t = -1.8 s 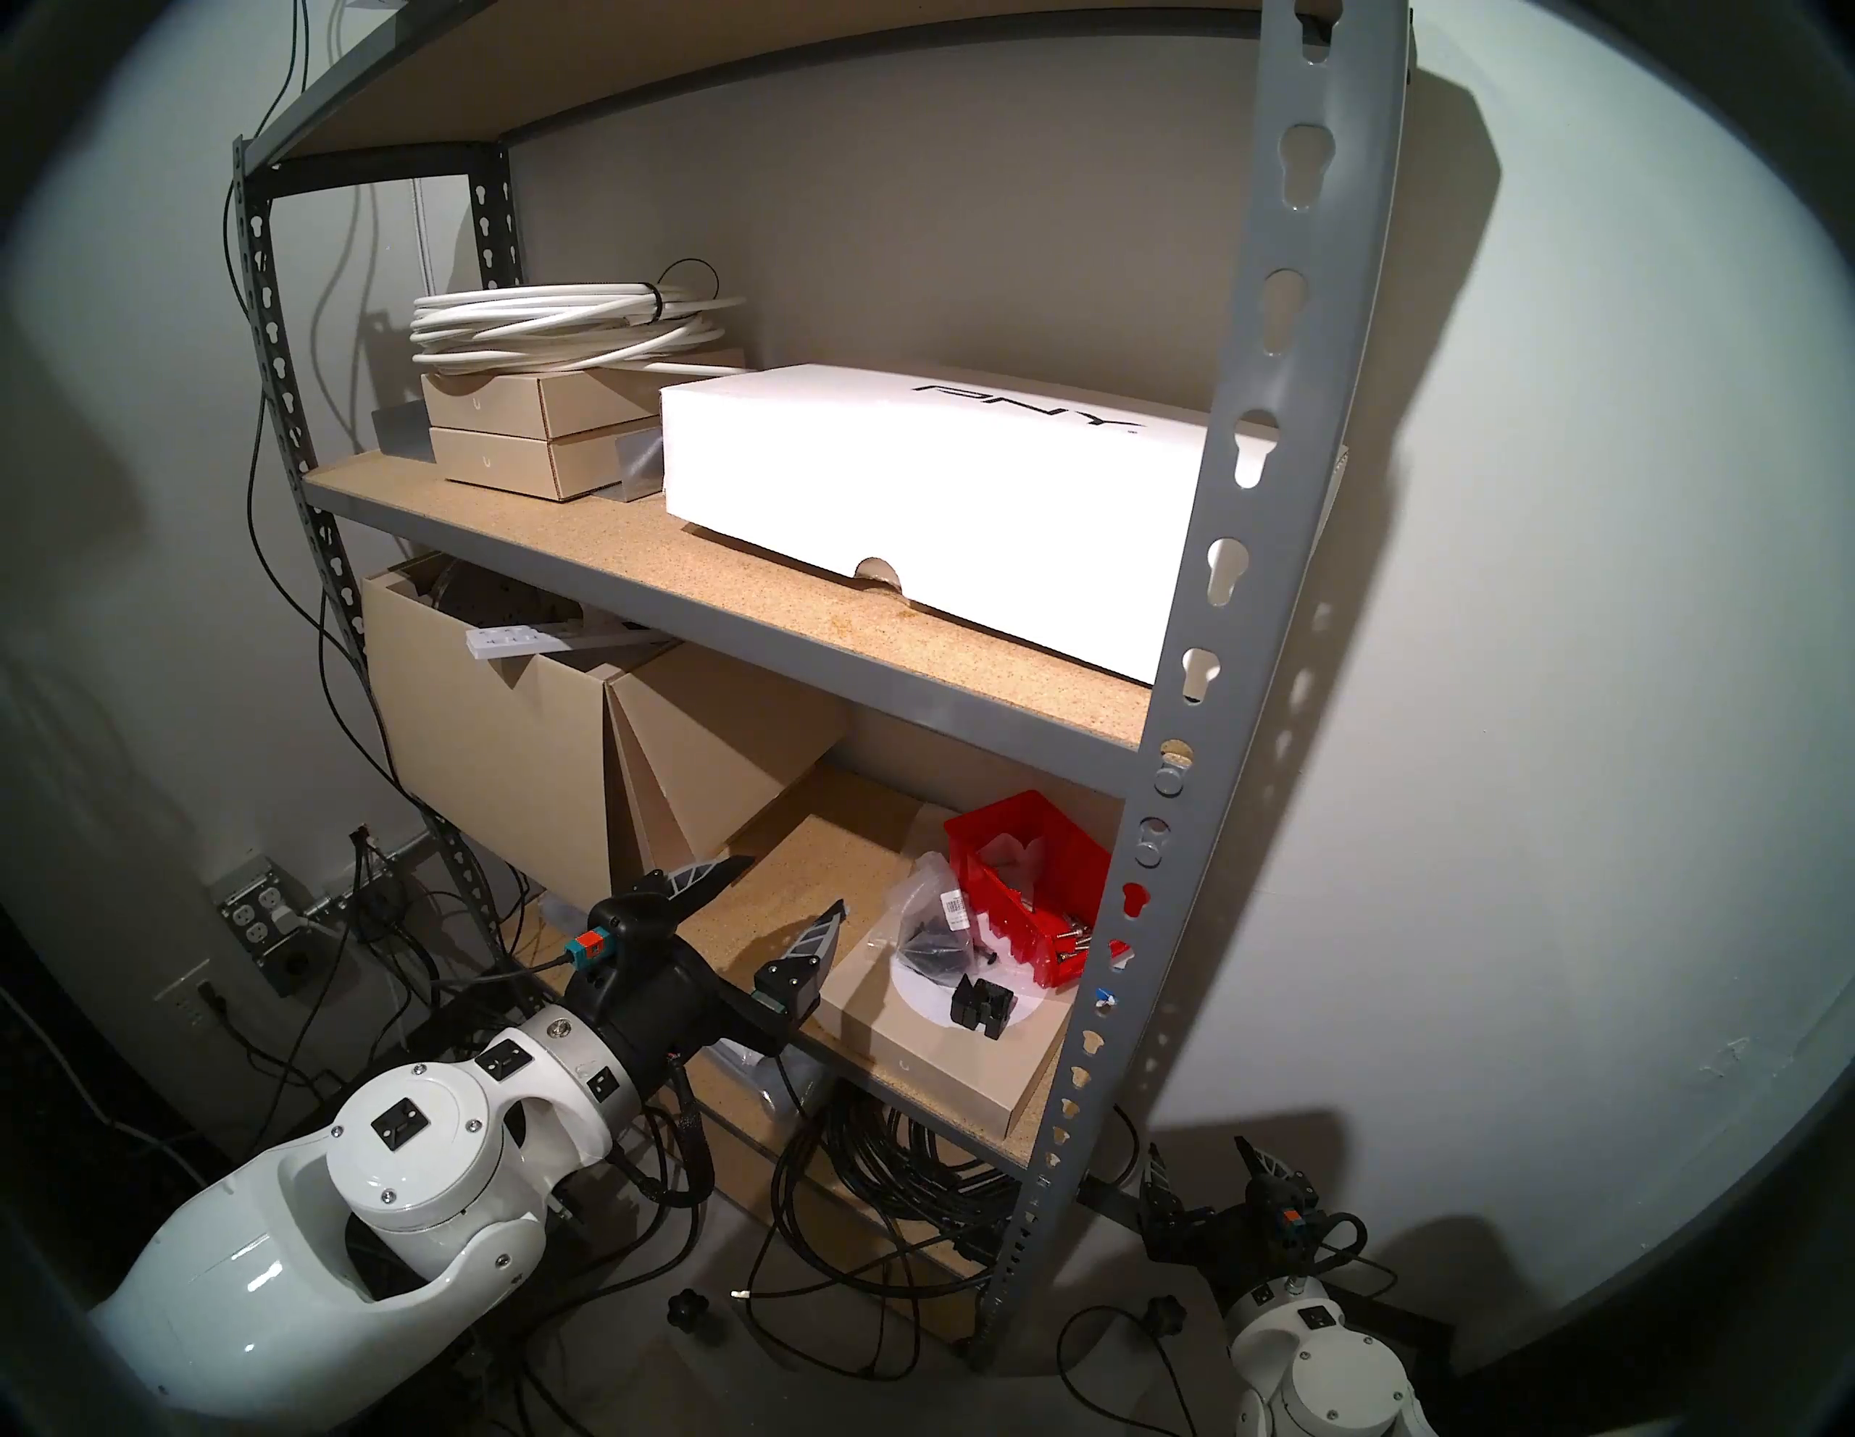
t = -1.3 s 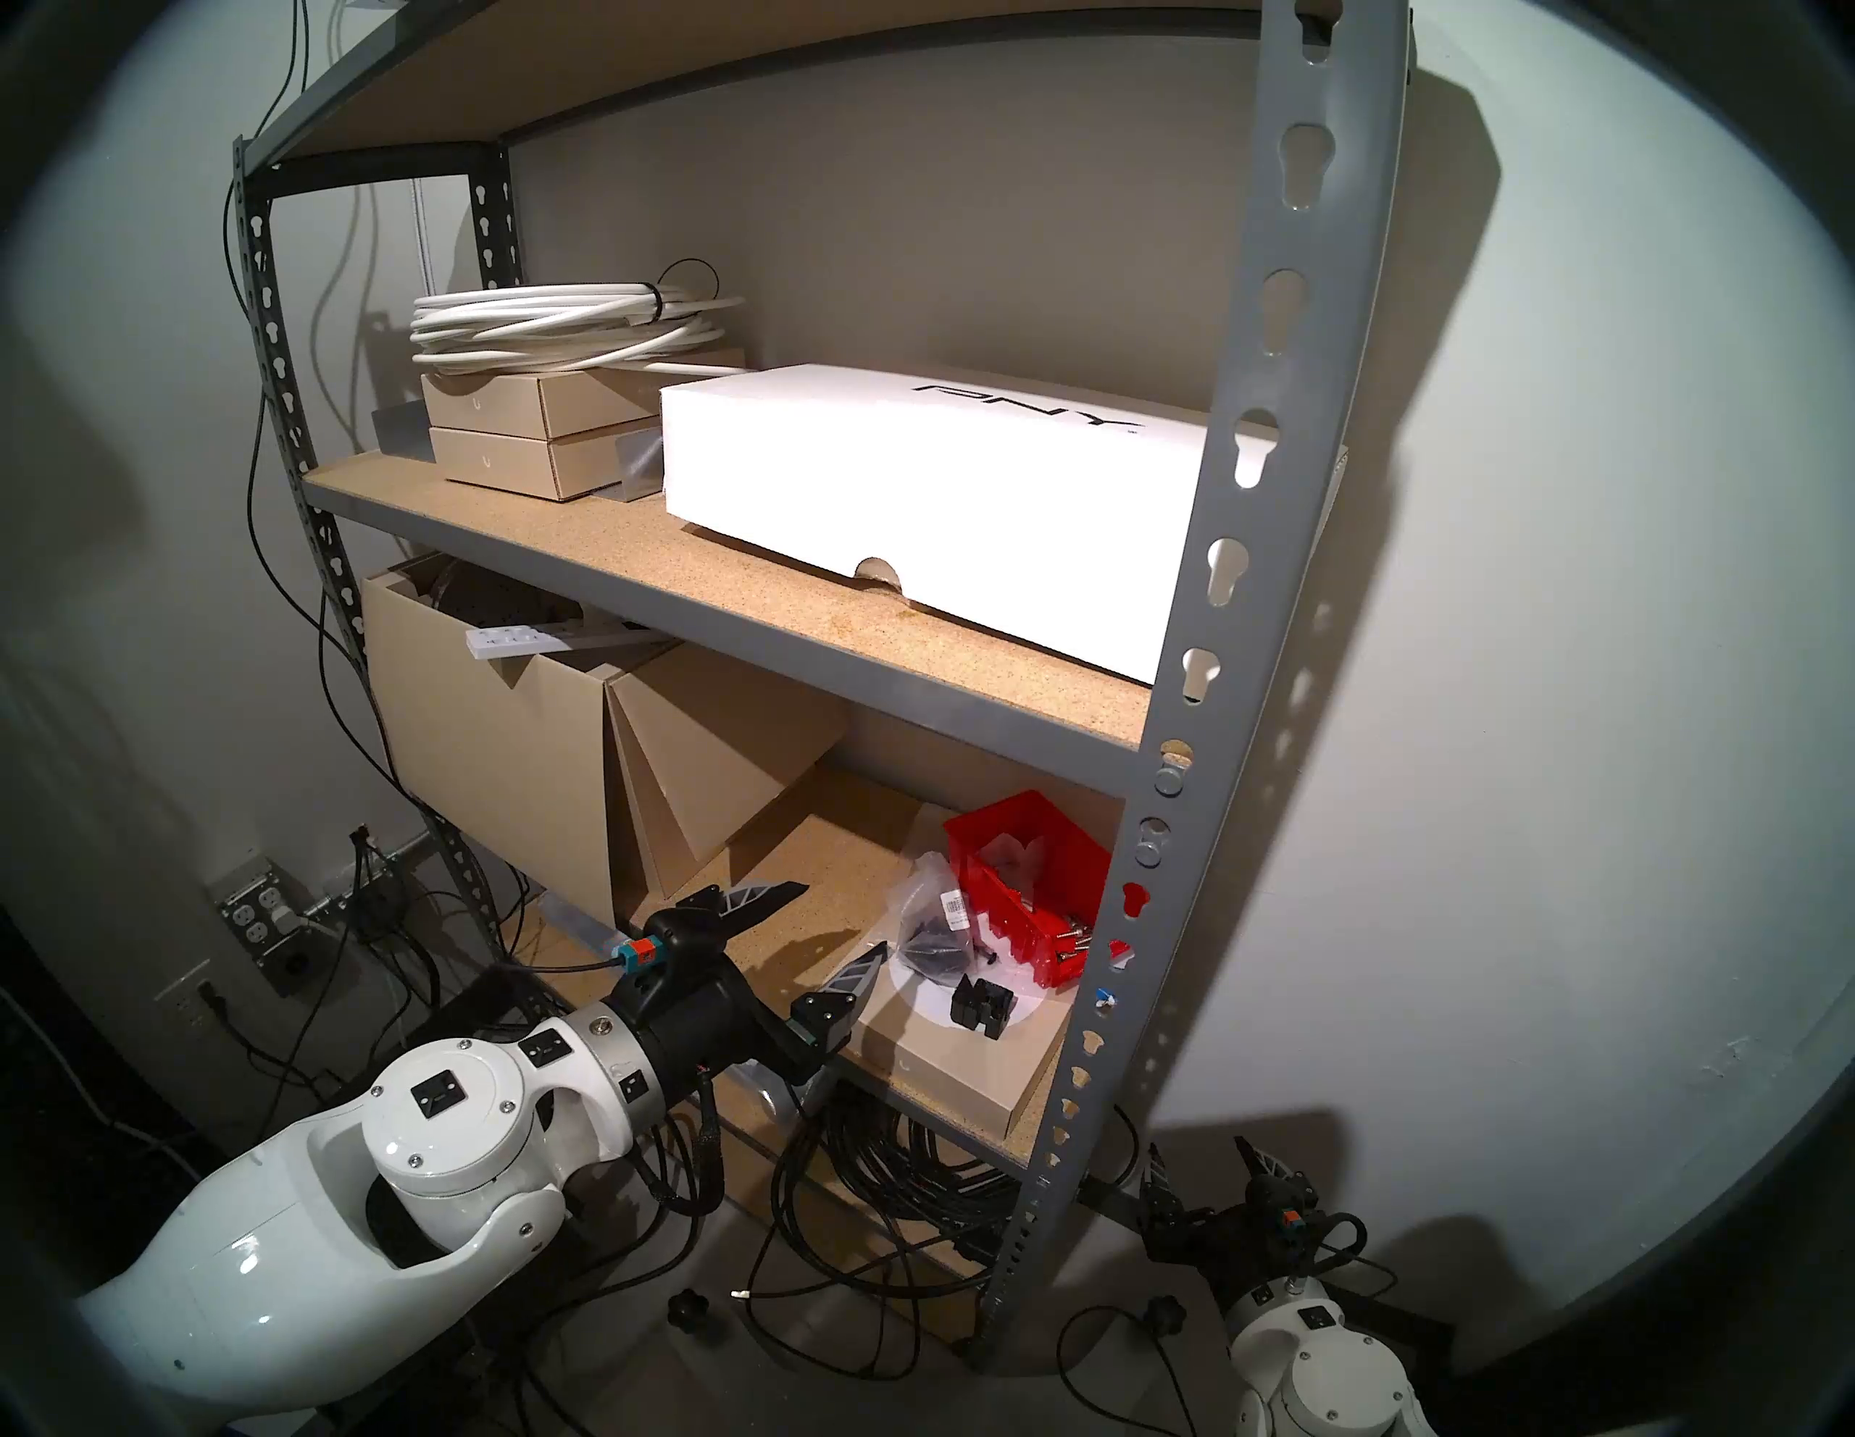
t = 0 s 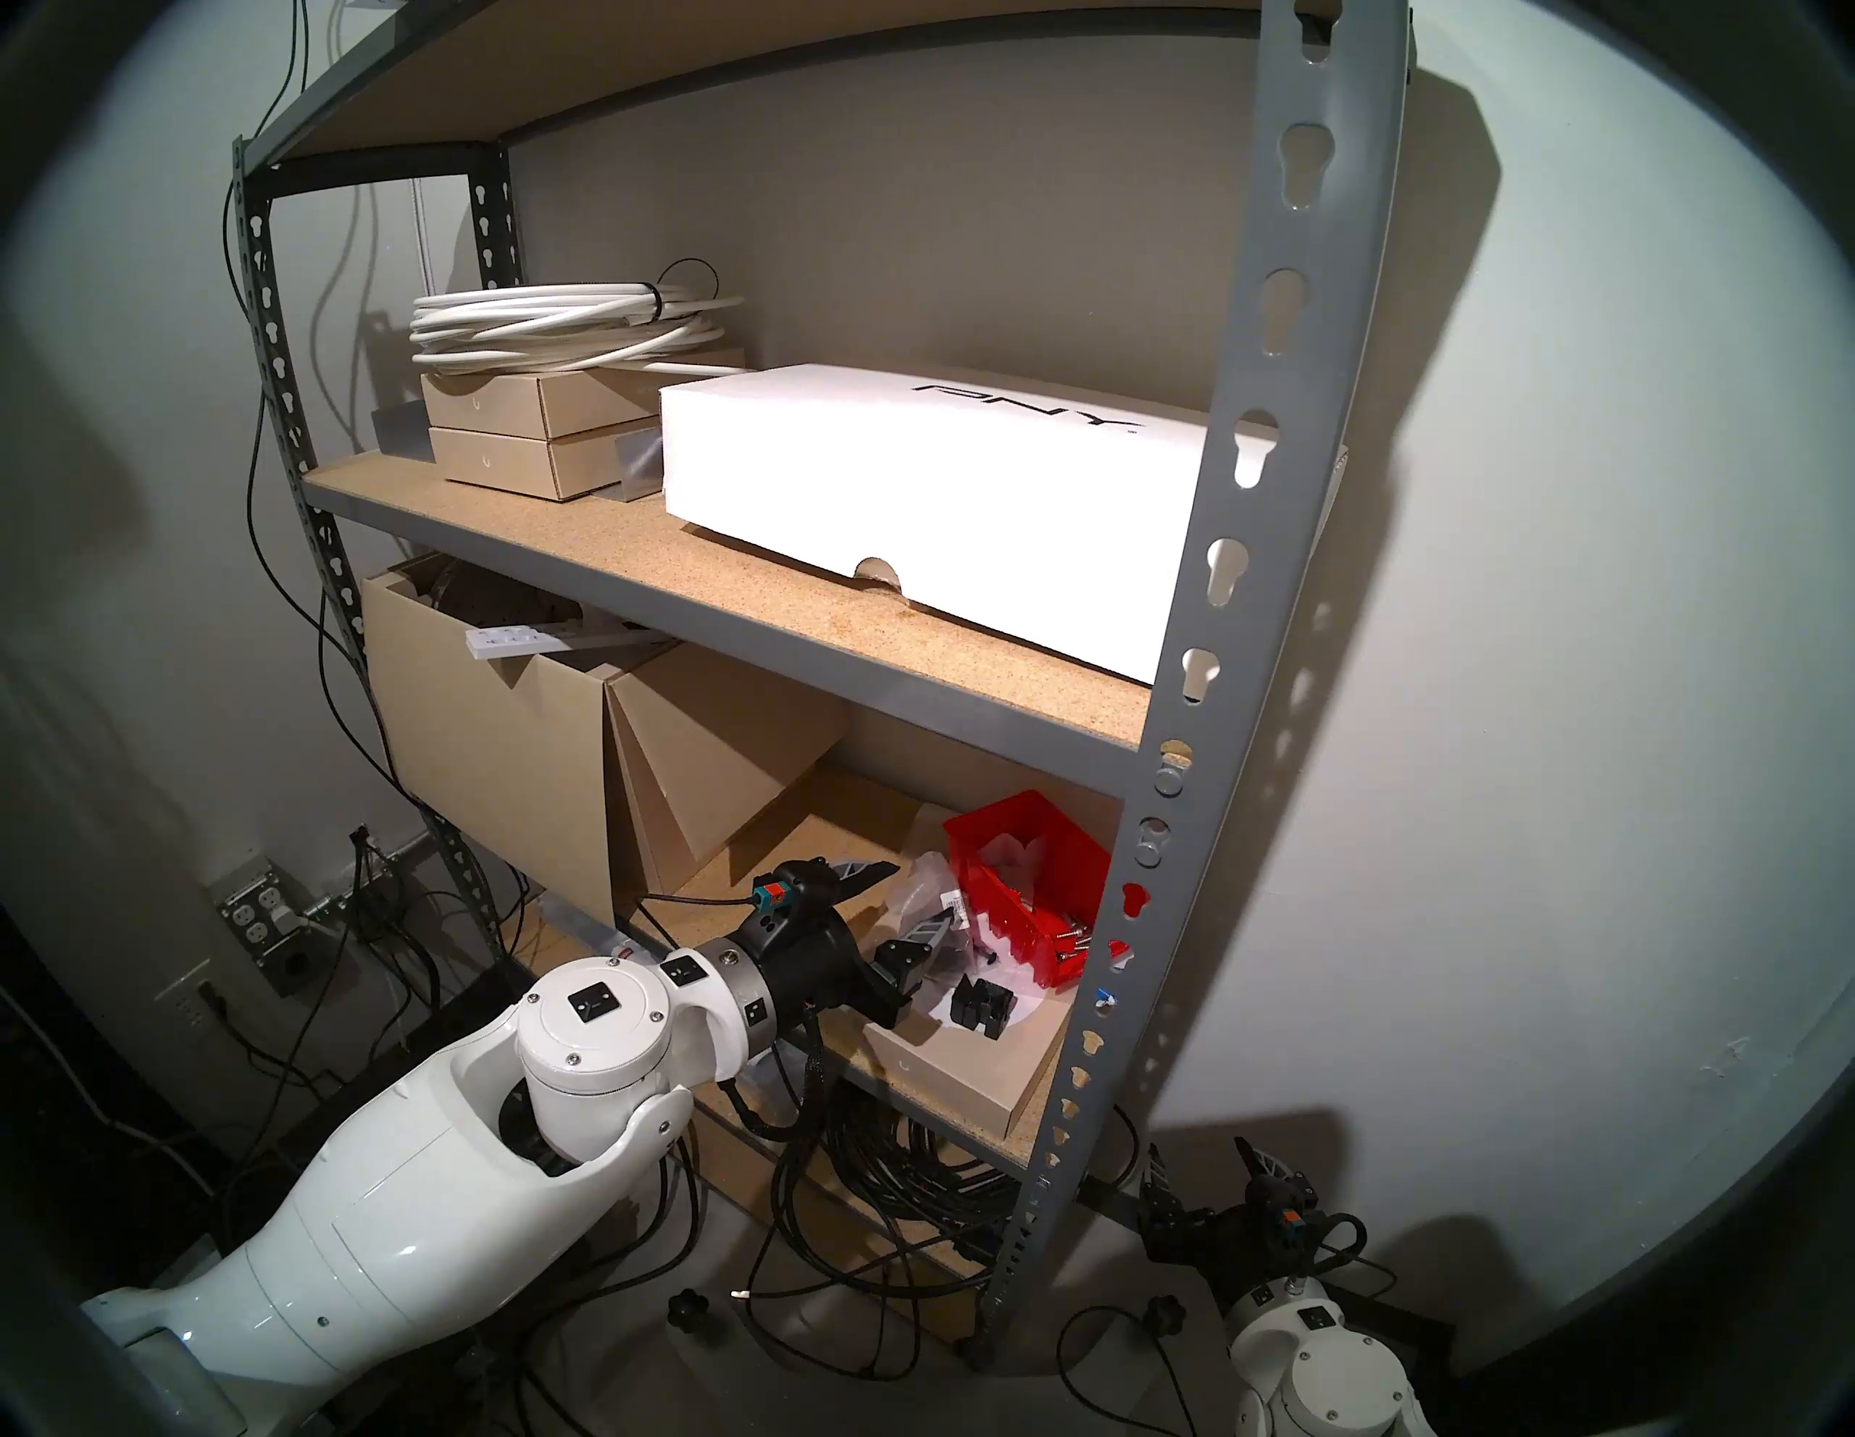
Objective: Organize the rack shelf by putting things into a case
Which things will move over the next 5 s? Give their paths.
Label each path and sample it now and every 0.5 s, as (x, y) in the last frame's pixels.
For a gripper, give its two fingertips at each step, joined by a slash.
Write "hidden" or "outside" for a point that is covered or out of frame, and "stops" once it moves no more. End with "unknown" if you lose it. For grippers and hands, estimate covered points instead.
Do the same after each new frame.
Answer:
clear plastic bag of parts: (925, 916) (916, 893) (908, 870) (927, 850) (966, 832) (991, 829) (1013, 829) (1035, 829) (1043, 834) (1061, 881) (1061, 881)
robot's left gripper: (892, 864)/(955, 912) (917, 882)/(950, 907) (898, 864)/(900, 866) (915, 811)/(918, 812) (947, 784)/(951, 786) (977, 800)/(980, 802) (1000, 771)/(1002, 772) (1028, 787)/(1031, 788) (1040, 788)/(1046, 791) (993, 783)/(1022, 797) (950, 765)/(1011, 793)

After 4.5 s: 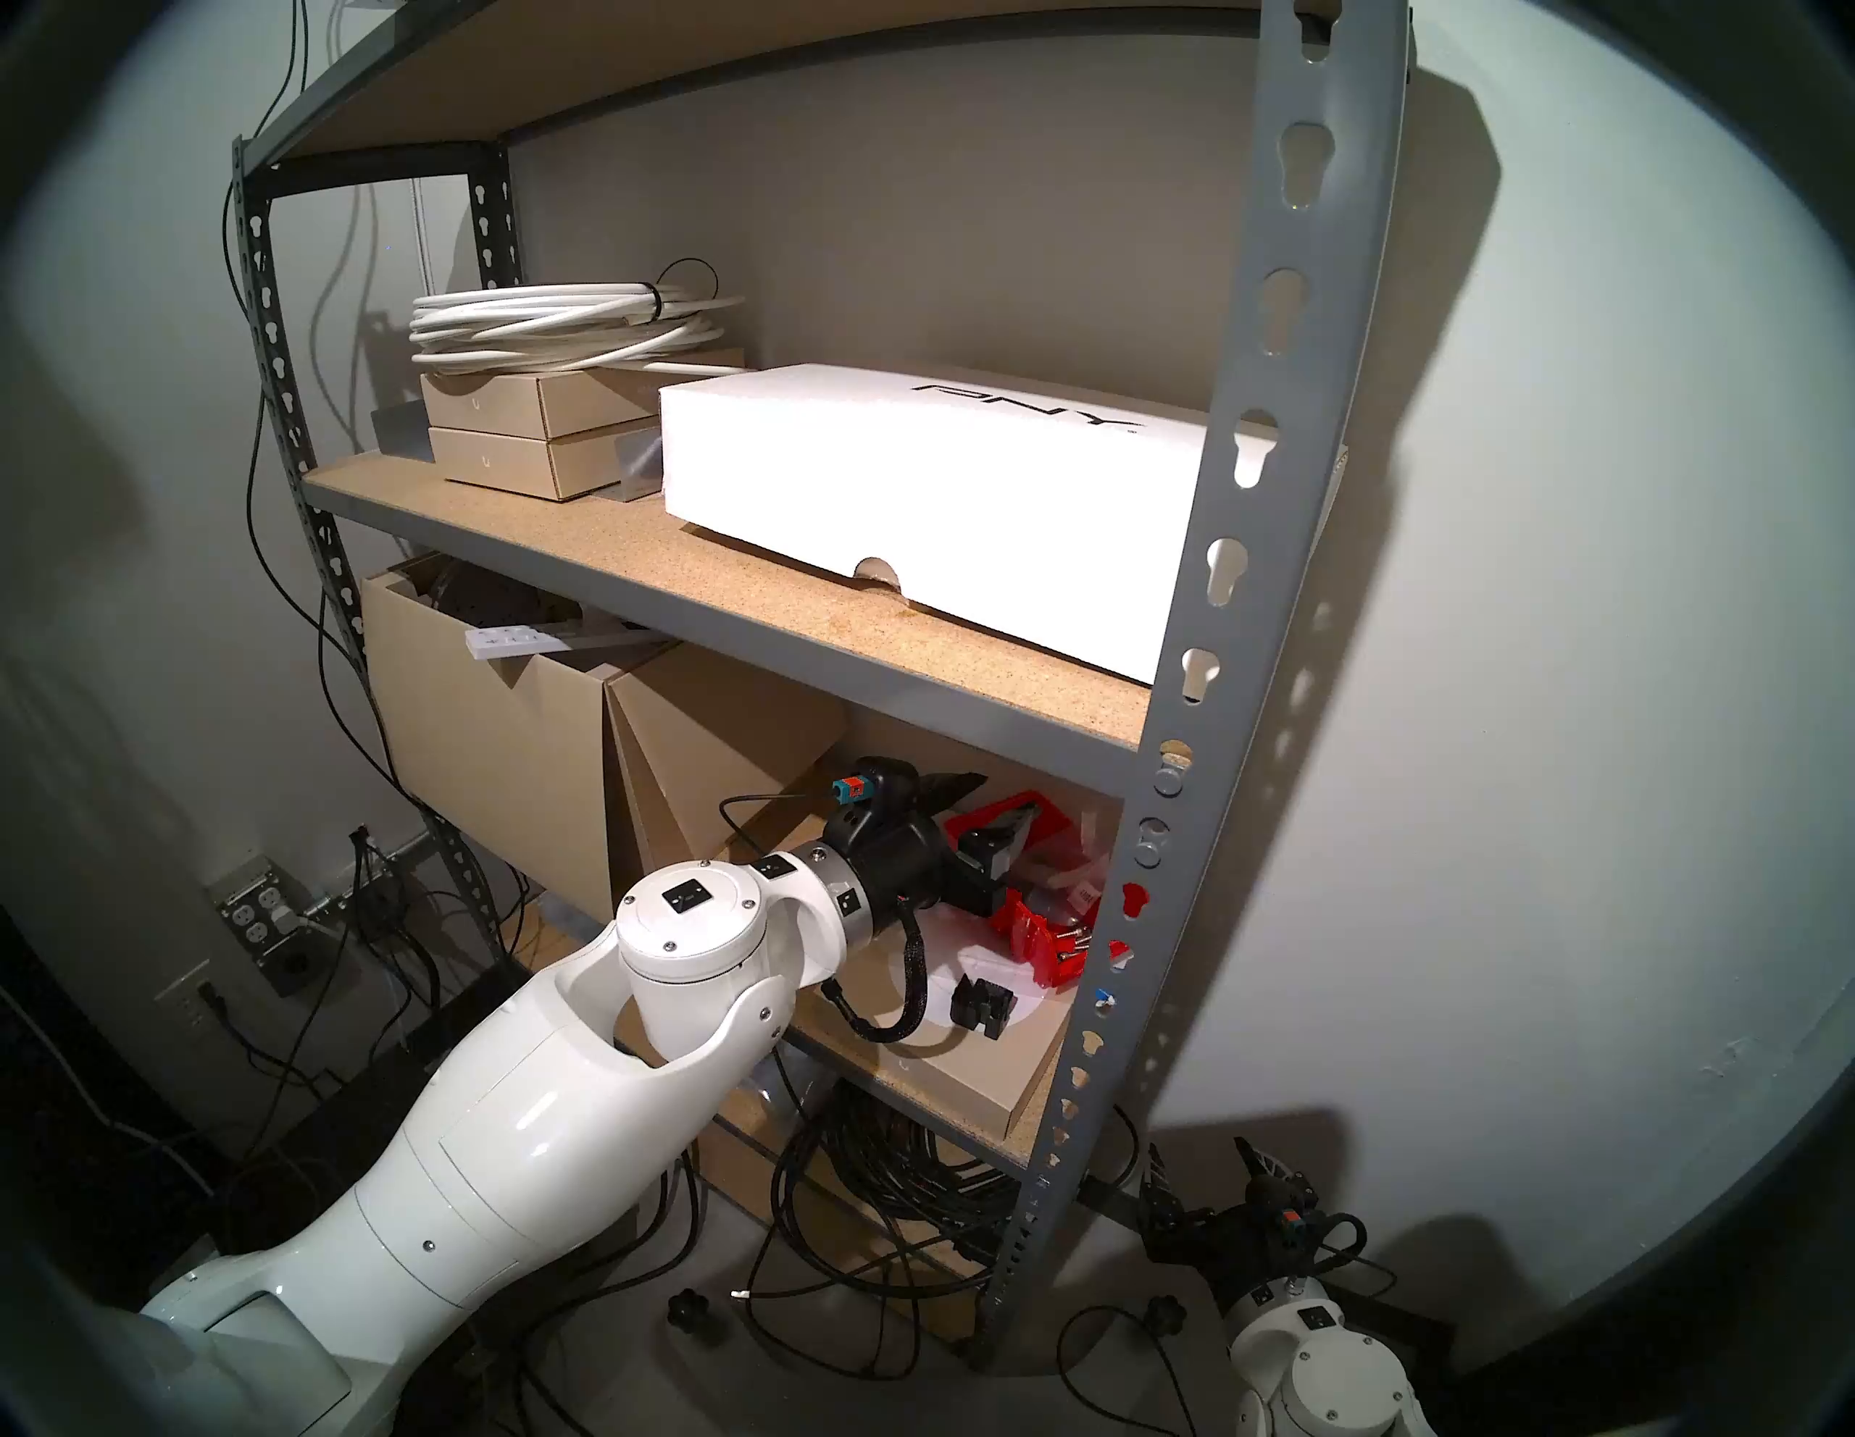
robot's left gripper: (993, 783)/(1022, 797) (950, 765)/(1011, 793) (932, 836)/(996, 870) (929, 912)/(1005, 960) (944, 945)/(1027, 1003) (956, 950)/(1033, 1011) (956, 960)/(1029, 1025) (963, 958)/(1030, 1018) (972, 962)/(1032, 1017) (977, 967)/(1021, 1006) (970, 962)/(1011, 997)

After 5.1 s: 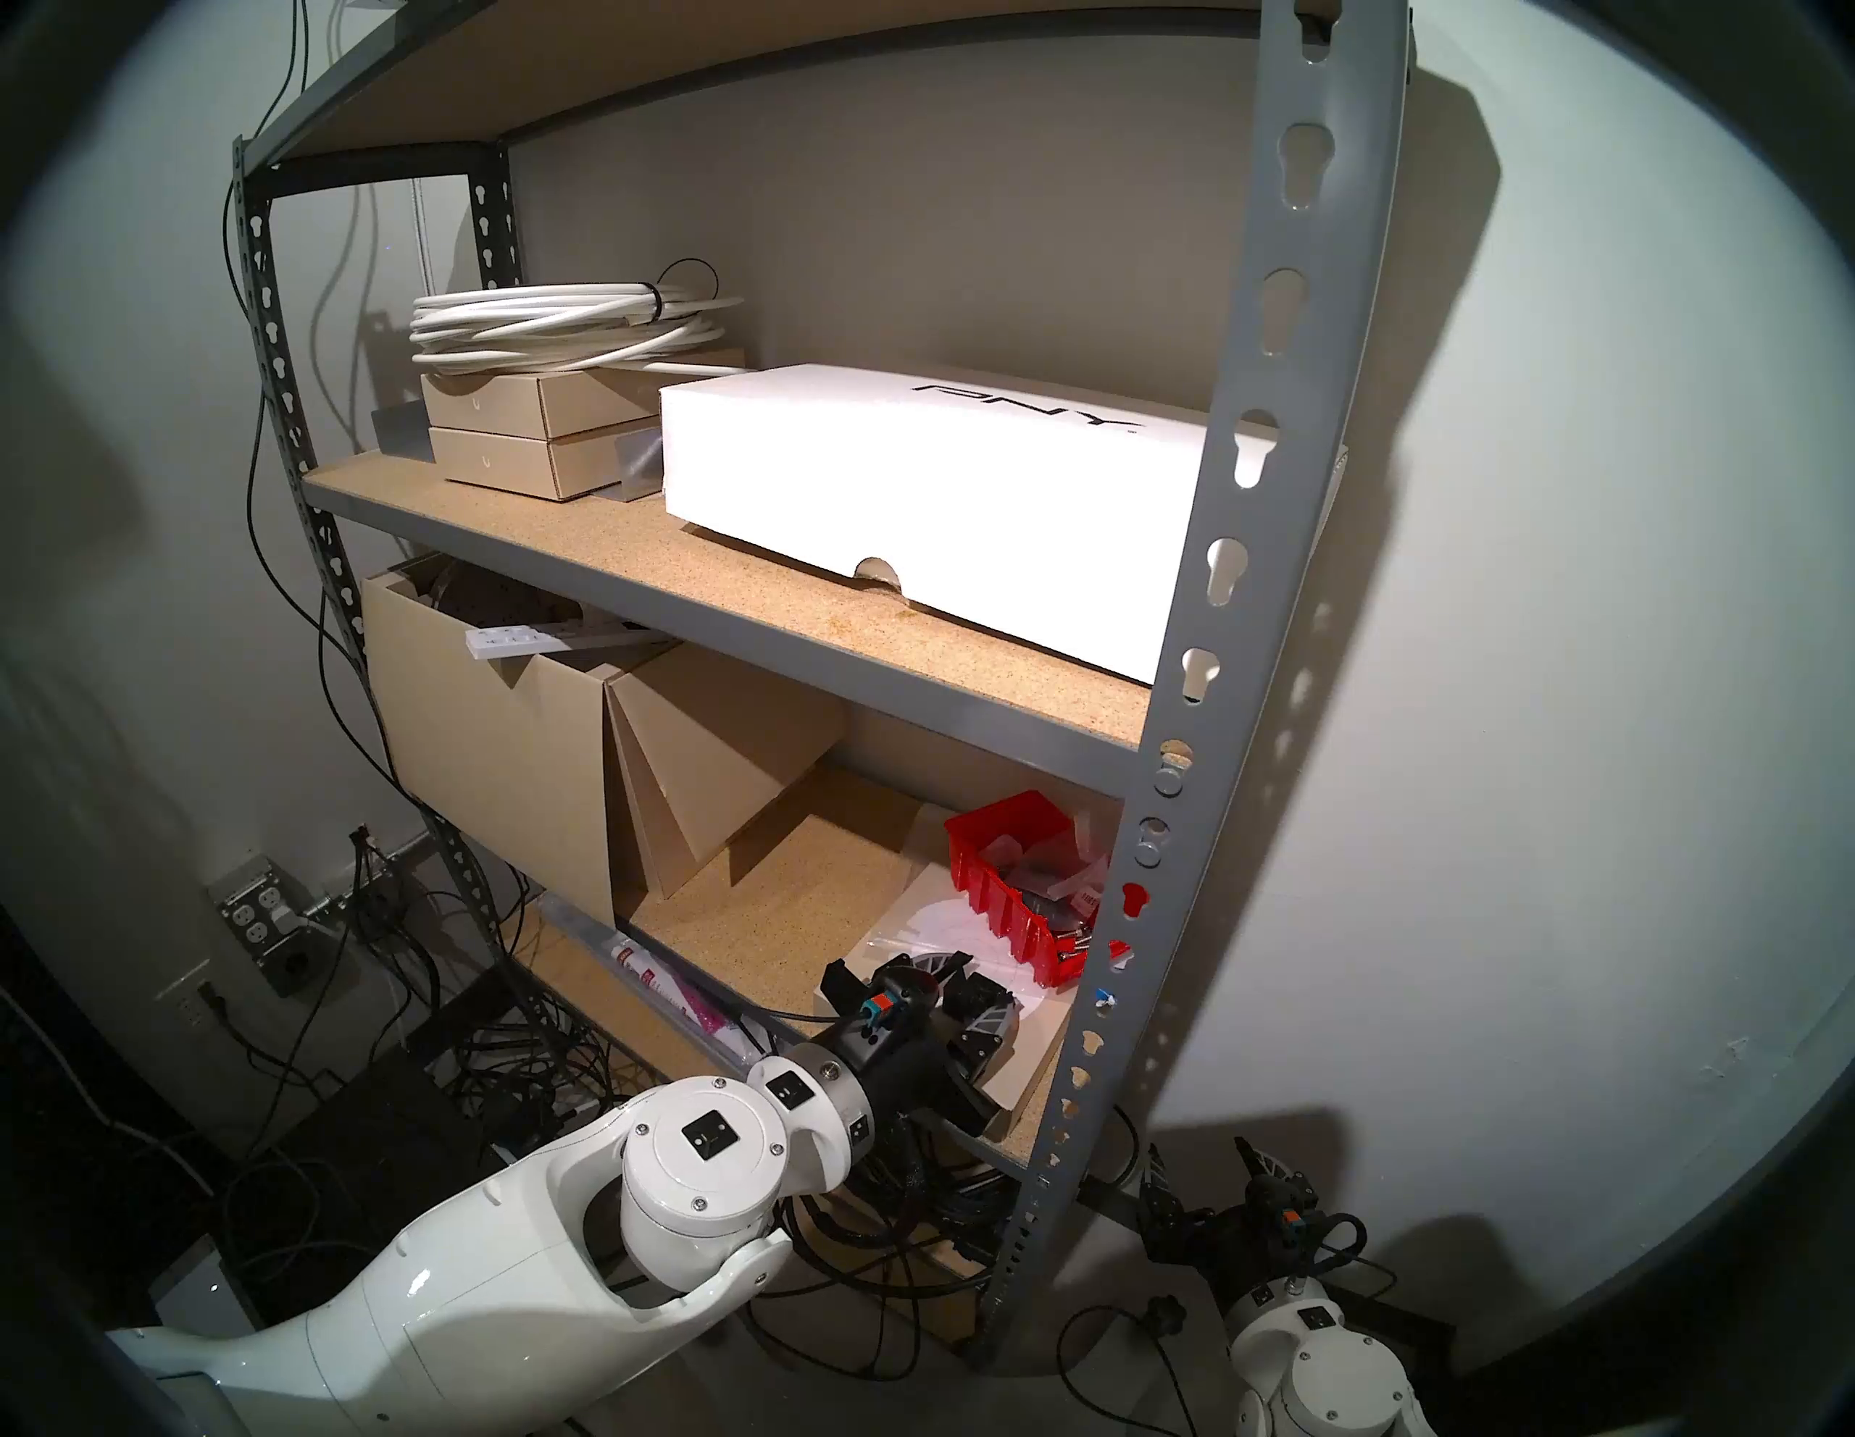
small black bracket: (974, 1000) (974, 947) (970, 903) (979, 873) (1003, 848) (1015, 838) (1011, 848) stops
robot's left gripper: (968, 957)/(1010, 991) (967, 903)/(1011, 935) (956, 864)/(1001, 893) (967, 830)/(1011, 859) (1008, 816)/(1050, 846) (1018, 790)/(1060, 820) (1010, 780)/(1069, 822) (999, 770)/(1067, 816) (950, 780)/(1038, 833) (895, 801)/(986, 854) (844, 835)/(936, 887)

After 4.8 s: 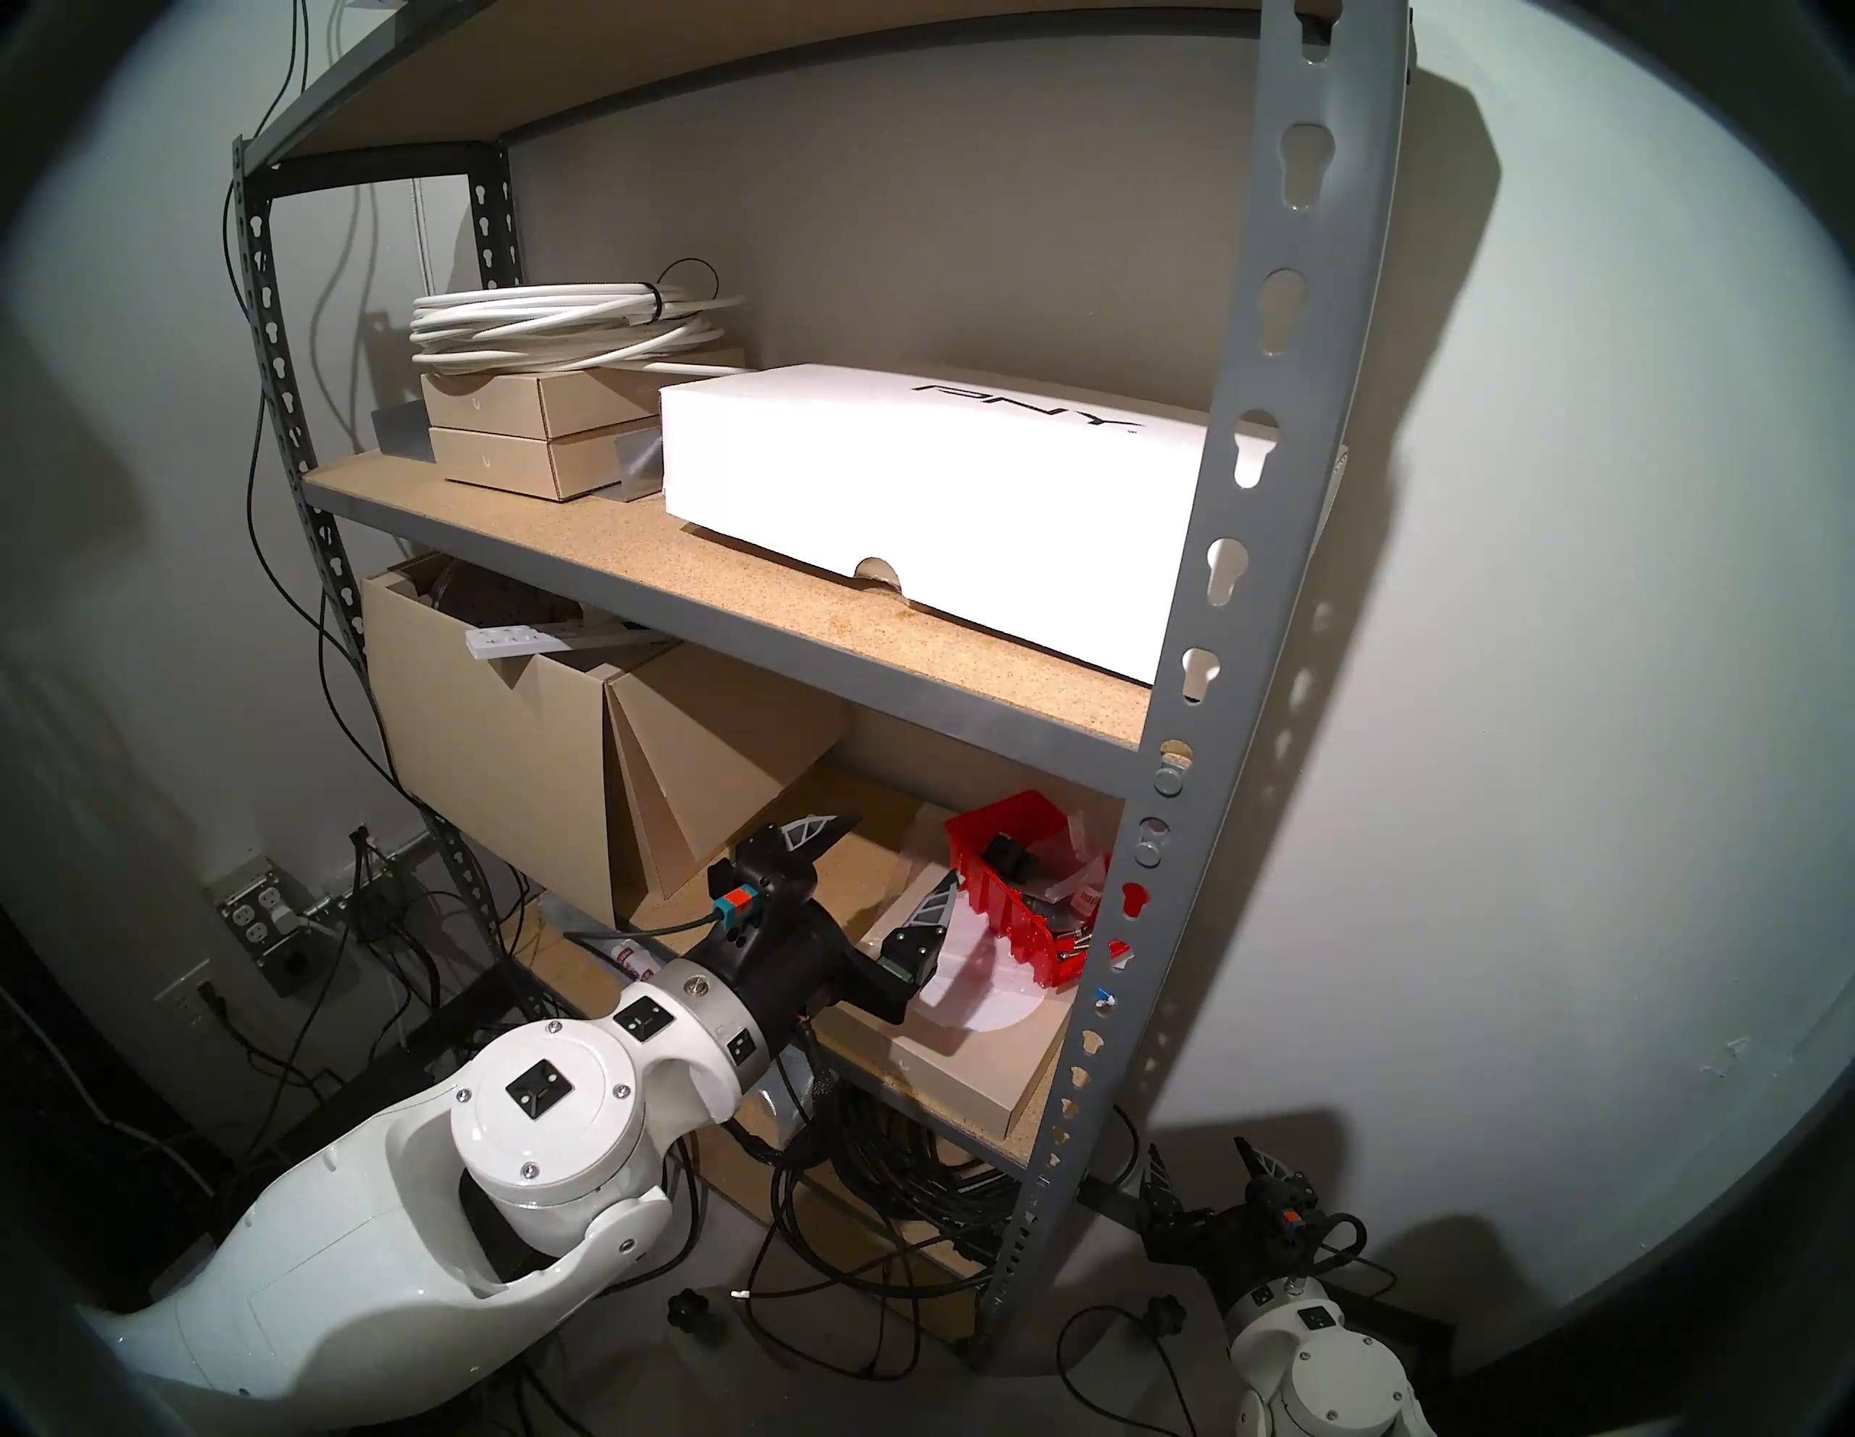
robot's left gripper: (859, 819)/(951, 871) (824, 857)/(915, 907) (817, 886)/(905, 937) stops
robot's right gripper: (1231, 1142)/(1149, 1146) (1231, 1142)/(1149, 1146) (1231, 1142)/(1149, 1145) (1231, 1142)/(1149, 1146) (1231, 1142)/(1149, 1146) (1231, 1131)/(1150, 1137) (1269, 1061)/(1184, 1076) (1315, 1021)/(1230, 1035) (1300, 983)/(1233, 995) (1248, 956)/(1215, 963) (1190, 942)/(1174, 946)

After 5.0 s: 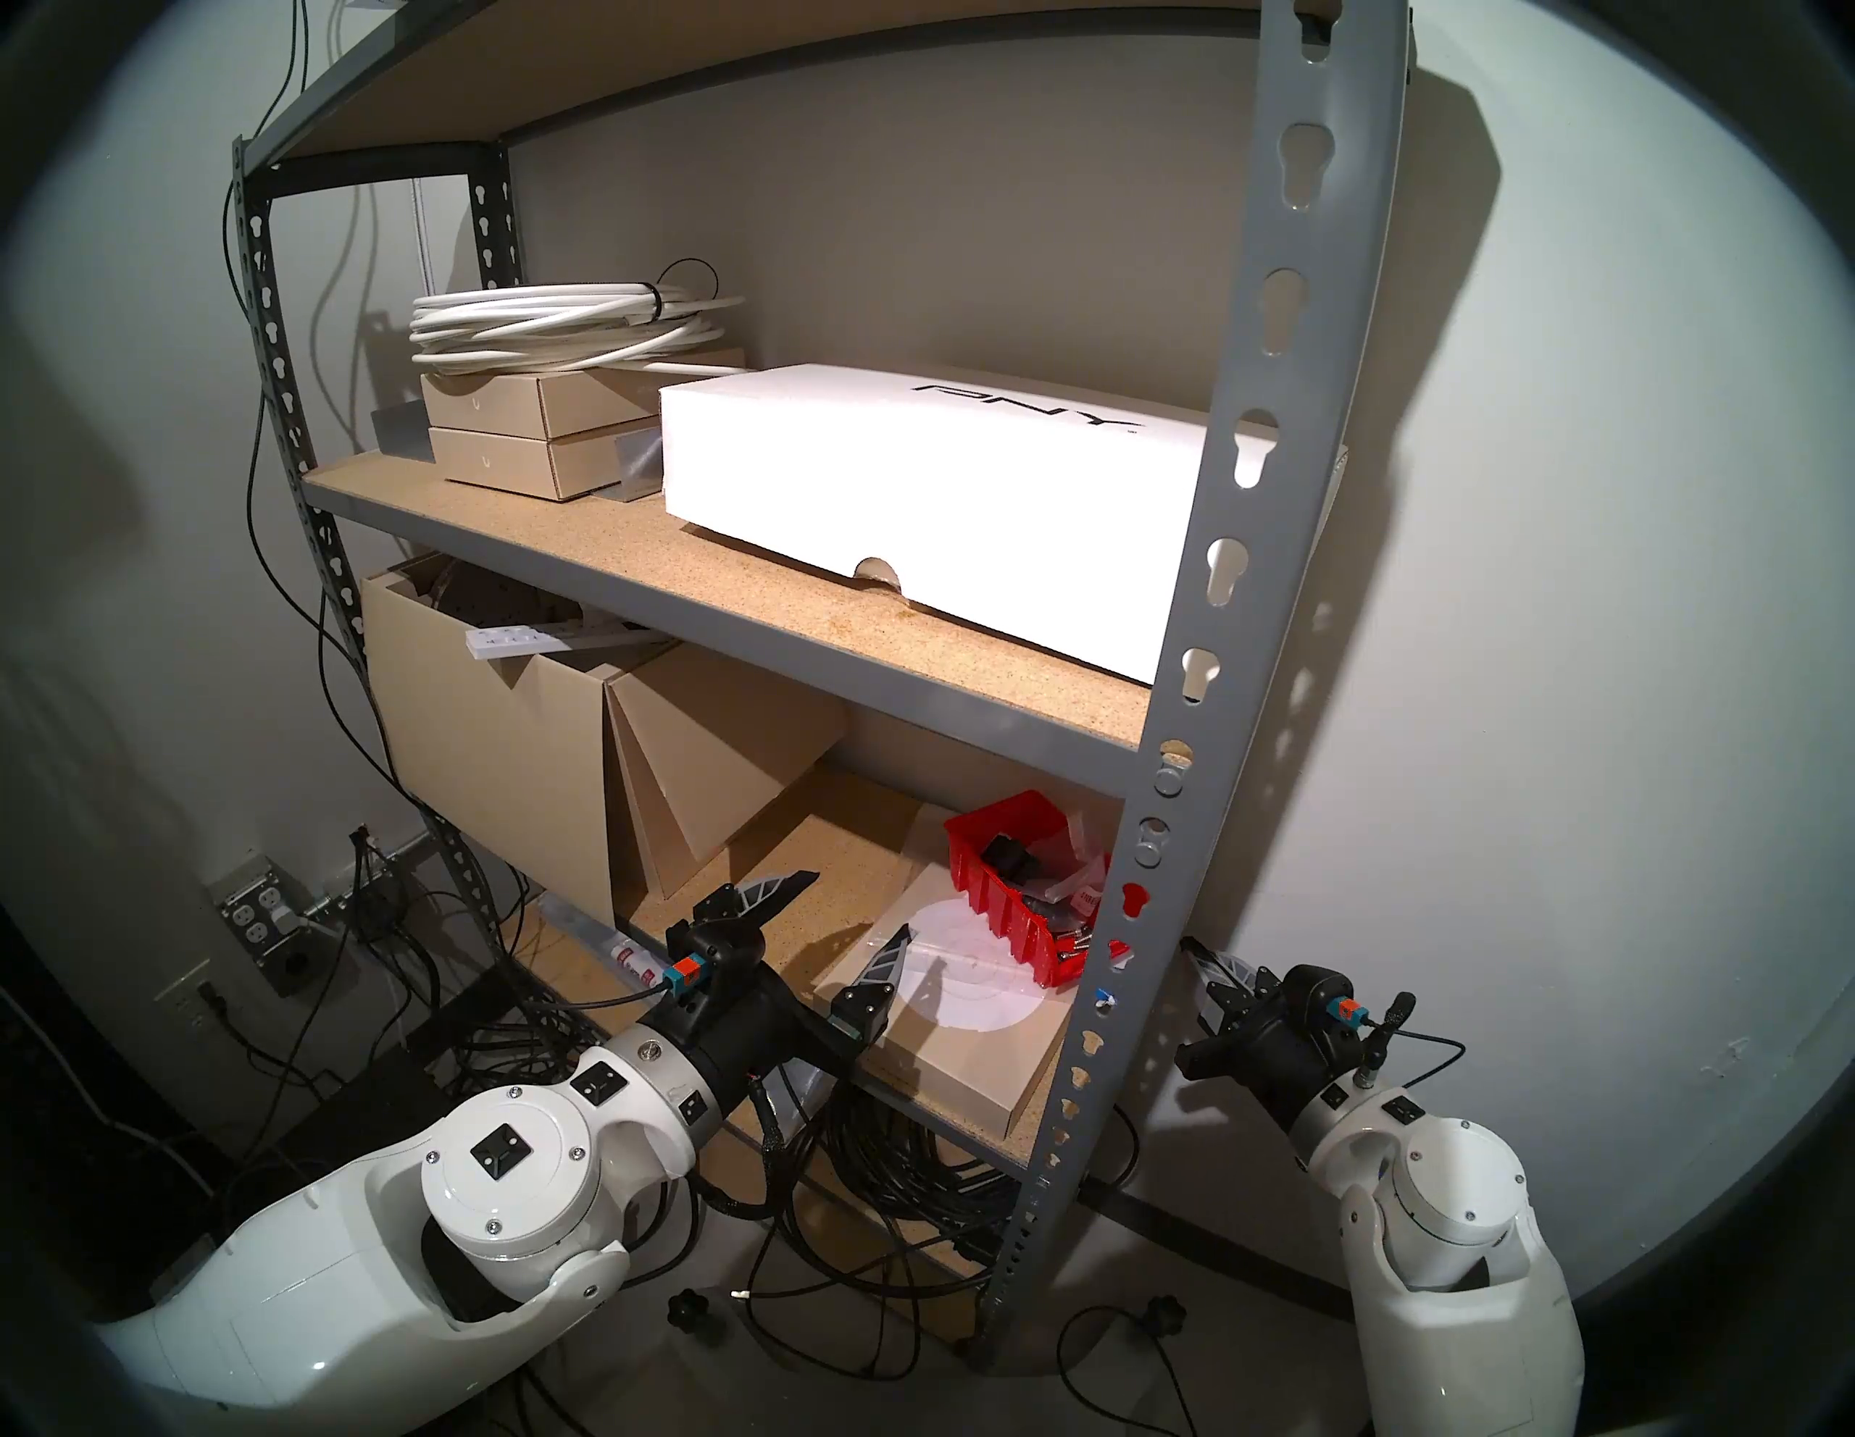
clear plastic bag of parts: (1061, 881) (1061, 881) (1061, 881) (1056, 879) (1043, 878) (1022, 878) stops
robot's right gripper: (1190, 942)/(1174, 946) (1164, 905)/(1161, 906) (1149, 902)/(1146, 903) (1147, 921)/(1144, 922) (1138, 939)/(1135, 940) (1106, 944)/(1103, 946) (1090, 942)/(1088, 943) (1138, 934)/(1135, 936) (1155, 941)/(1153, 942) (1165, 949)/(1101, 972) (1189, 949)/(1103, 974)

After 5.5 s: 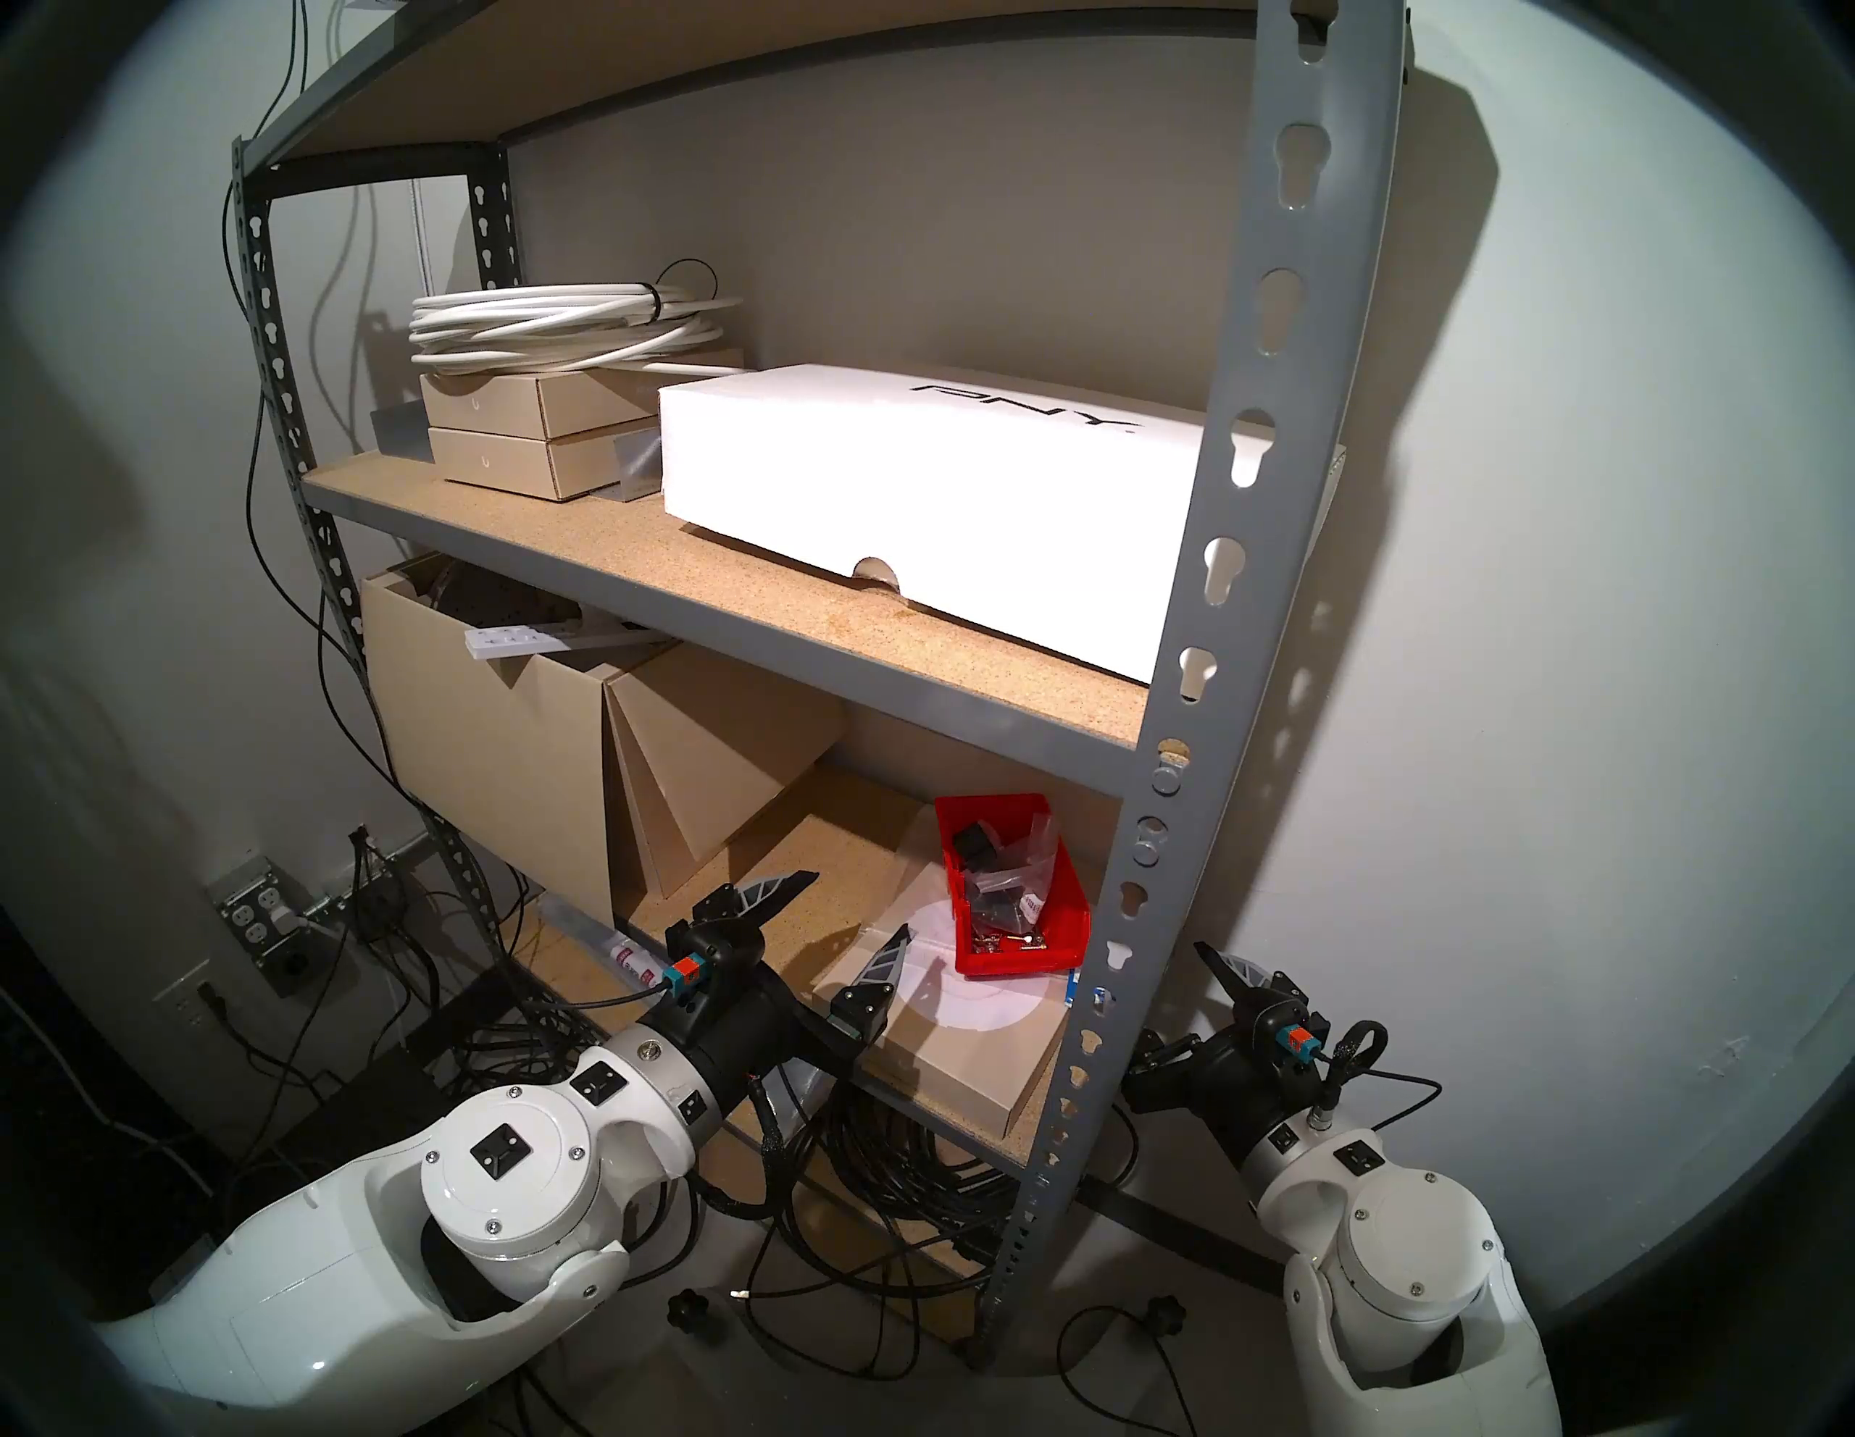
red plastic bin: (1012, 886) (1012, 886) (1012, 886) (1012, 886) (1012, 886) (1012, 886) (1012, 886) (1010, 886) (1003, 885) (986, 882) (974, 881)
robot's left gripper: (815, 875)/(903, 925) (815, 875)/(903, 925) (815, 875)/(903, 925) (838, 891)/(927, 946) (882, 921)/(968, 979) (910, 902)/(996, 958) (905, 887)/(990, 940) (891, 879)/(976, 931) (874, 885)/(957, 935) (843, 880)/(925, 928) (832, 867)/(912, 913)
robot's right gripper: (1194, 950)/(1107, 973) (1217, 949)/(1127, 970) (1257, 952)/(1165, 971) stops

